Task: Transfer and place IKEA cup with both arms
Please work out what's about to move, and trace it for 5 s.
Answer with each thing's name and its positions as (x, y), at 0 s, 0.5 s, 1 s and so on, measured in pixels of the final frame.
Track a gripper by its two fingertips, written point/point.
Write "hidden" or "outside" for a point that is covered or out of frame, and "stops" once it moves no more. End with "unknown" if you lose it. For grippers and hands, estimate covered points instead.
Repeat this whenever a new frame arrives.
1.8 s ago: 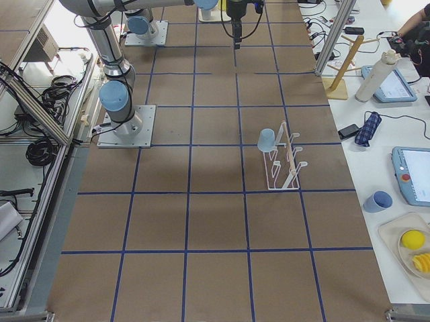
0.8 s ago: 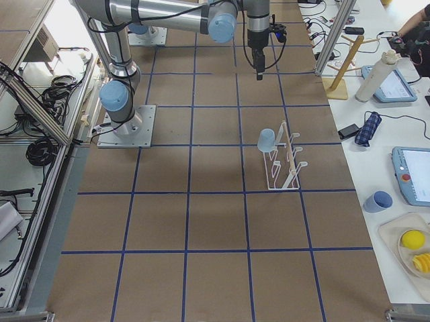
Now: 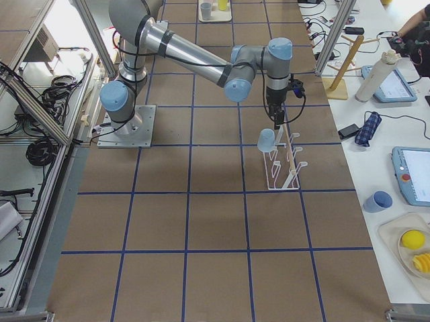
light blue cup: (266, 140) (266, 140) (266, 140) (266, 139) (266, 136) (267, 134) (257, 116) (244, 93) hidden hidden hidden
robot's right gripper: (272, 117)/(277, 129) (271, 126)/(277, 139) (268, 132)/(273, 146) (267, 132)/(272, 146) (267, 134)/(271, 145) (268, 129)/(272, 140) (264, 110)/(268, 121) (250, 87)/(253, 99) (237, 58)/(234, 73) (234, 31)/(226, 44) (233, 12)/(223, 24)

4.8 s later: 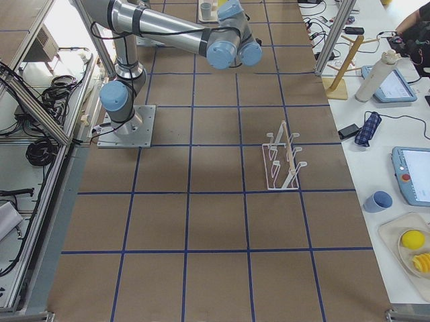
robot's right gripper: (234, 17)/(224, 29) (232, 4)/(222, 15) outside/(221, 8) outside/(220, 5) outside/(219, 3) outside/(218, 3) outside/(218, 2) outside/(220, 3) outside/(224, 4) (235, 4)/(224, 22) (226, 37)/(222, 56)

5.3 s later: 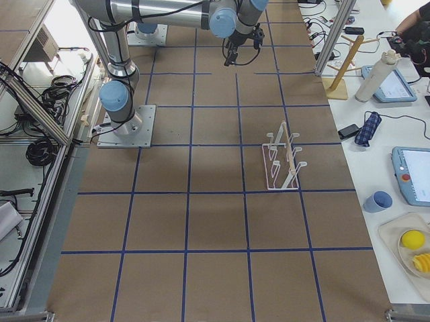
robot's left gripper: outside (220, 1)/(220, 1) outside outside (223, 2)/(223, 2) (222, 5)/(222, 5) (221, 7)/(221, 7) (221, 9)/(221, 9) (221, 7)/(220, 10) outside outside
robot's right gripper: (227, 49)/(226, 65) (240, 49)/(243, 60) (243, 43)/(245, 56) (239, 44)/(241, 56) stops

